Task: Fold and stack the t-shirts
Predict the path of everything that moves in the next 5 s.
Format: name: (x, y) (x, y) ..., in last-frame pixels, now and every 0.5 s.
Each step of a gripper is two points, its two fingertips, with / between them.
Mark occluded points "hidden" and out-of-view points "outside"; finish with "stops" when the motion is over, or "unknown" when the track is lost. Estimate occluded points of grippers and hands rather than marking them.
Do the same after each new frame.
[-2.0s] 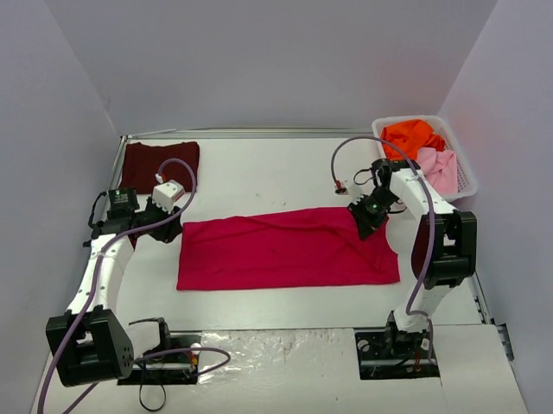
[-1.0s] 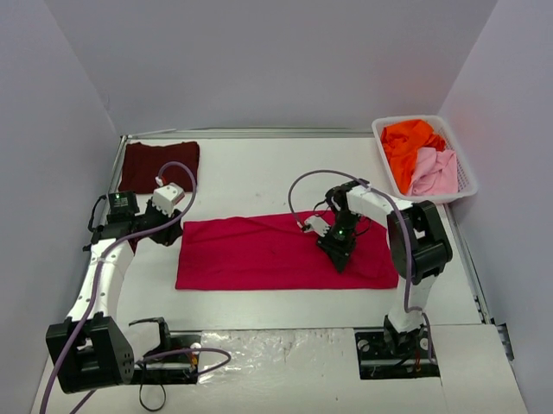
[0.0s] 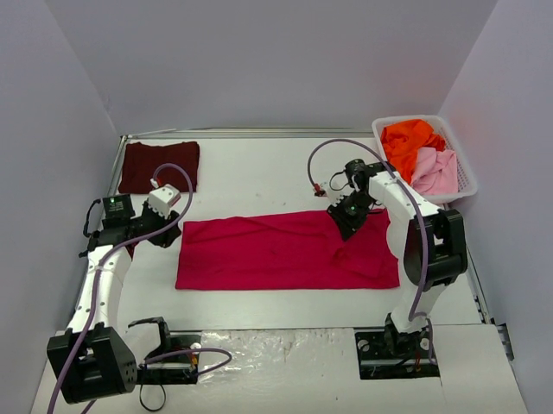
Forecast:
robot's left gripper: (170, 226)/(180, 232) (170, 225)/(180, 232) (169, 224)/(181, 232) (176, 218)/(189, 225) (180, 211)/(192, 216) (184, 211)/(195, 217) (187, 211)/(198, 217) (196, 215)/(204, 220) (196, 229)/(200, 233) (191, 228)/(196, 232) (189, 228)/(194, 232)
robot's right gripper: (343, 240)/(345, 237) (333, 252)/(334, 250) (330, 247)/(332, 244) (328, 239)/(330, 236) (321, 225)/(322, 224) (312, 234)/(313, 233) (312, 238)/(313, 237) stops

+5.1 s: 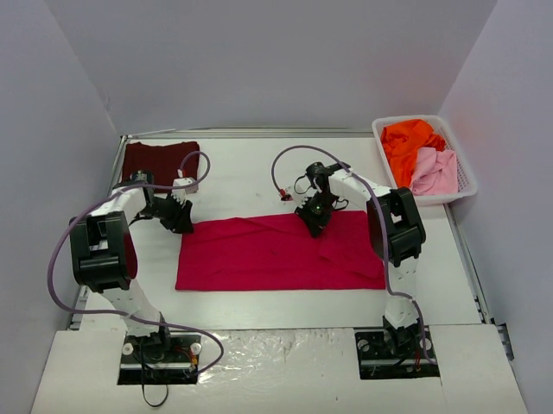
robot's left gripper: (188, 227)/(193, 231) (189, 229)/(190, 230) (188, 228)/(194, 234) (186, 227)/(193, 233) (186, 226)/(193, 233) (191, 235)/(192, 236) (186, 213)/(188, 214) (189, 205)/(191, 207) (185, 193)/(186, 194) (185, 206)/(186, 207) (185, 211)/(186, 212)

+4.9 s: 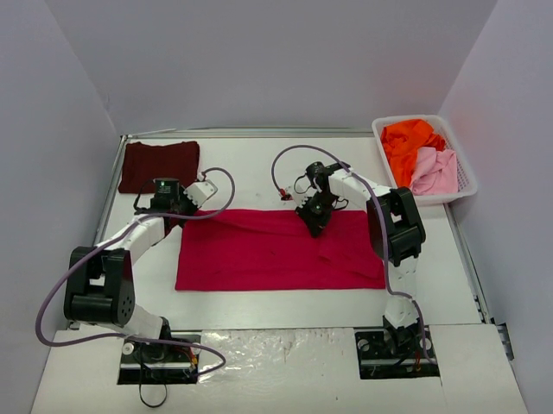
robot's left gripper: (184, 210)/(186, 212) (189, 217)/(190, 218) (187, 218)/(187, 220) (186, 215)/(186, 217) (187, 224)/(187, 226) (186, 226)/(186, 228) (182, 221)/(182, 222) (181, 224)/(181, 225) (180, 234)/(180, 239) (151, 195)/(155, 202) (182, 220)/(185, 226)

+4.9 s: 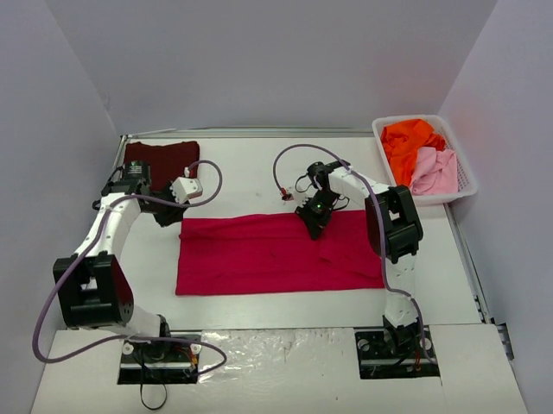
crimson t-shirt: (287, 253) (286, 254) (285, 256) (284, 258) (283, 261) (283, 262) (285, 245) (288, 239) stops
robot's left gripper: (179, 215)/(182, 220) (188, 226)/(192, 233) (188, 222)/(193, 229) (188, 225)/(192, 230) (185, 229)/(186, 230) (186, 233)/(186, 235) (185, 230)/(186, 231) (184, 227)/(185, 229) (187, 231)/(189, 234) (197, 217)/(198, 218) (193, 217)/(194, 217)
robot's right gripper: (312, 243)/(313, 242) (312, 244)/(313, 243) (312, 245)/(312, 245) (312, 248)/(312, 247) (312, 252)/(312, 252) (312, 251)/(313, 250) (313, 228)/(314, 228) (312, 217)/(314, 215) (322, 206)/(326, 201) (350, 198)/(350, 198) (347, 195)/(348, 194)

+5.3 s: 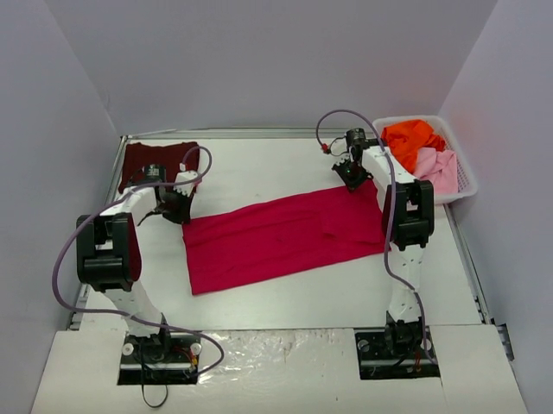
crimson t-shirt: (290, 236) (290, 236) (293, 235) (291, 232) (283, 227) (278, 224) (278, 223) (278, 222) (276, 218) (280, 222) (285, 228)
robot's left gripper: (190, 222)/(191, 222) (194, 226)/(196, 226) (187, 223)/(188, 223) (182, 218)/(184, 219) (148, 201)/(150, 201) (172, 200)/(174, 201) (205, 226)/(206, 227) (208, 228)/(209, 229) (210, 229)/(211, 230) (232, 252)/(233, 253) (251, 278)/(251, 279)
robot's right gripper: (350, 191)/(351, 191) (354, 193)/(355, 193) (361, 194)/(362, 193) (359, 194)/(360, 194) (332, 170)/(333, 169) (322, 162)/(323, 162) (352, 152)/(354, 151) (348, 193)/(349, 192) (341, 180)/(342, 179) (321, 162)/(322, 162) (300, 162)/(301, 161)

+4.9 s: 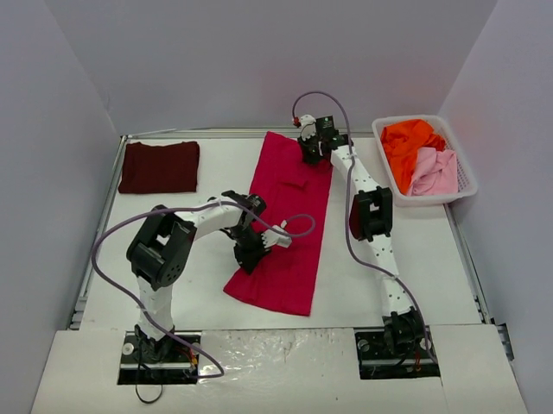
crimson t-shirt: (284, 228) (285, 230) (284, 233) (283, 233) (283, 233) (283, 233) (283, 233) (283, 233) (280, 223) (280, 207) (277, 198)
robot's left gripper: (250, 275)/(250, 276) (257, 288)/(257, 290) (259, 293)/(260, 294) (253, 250)/(253, 251) (213, 238)/(214, 239) (175, 221)/(177, 222) (160, 222)/(162, 223) (161, 224)/(163, 224) stops
robot's right gripper: (302, 162)/(304, 161) (289, 164)/(291, 163) (283, 165)/(284, 164) (279, 160)/(287, 153) (305, 162)/(307, 160) (302, 229)/(303, 228) (280, 254)/(280, 253) (279, 255)/(279, 254) (278, 243)/(279, 242) (279, 223)/(280, 222) (274, 215)/(275, 214)

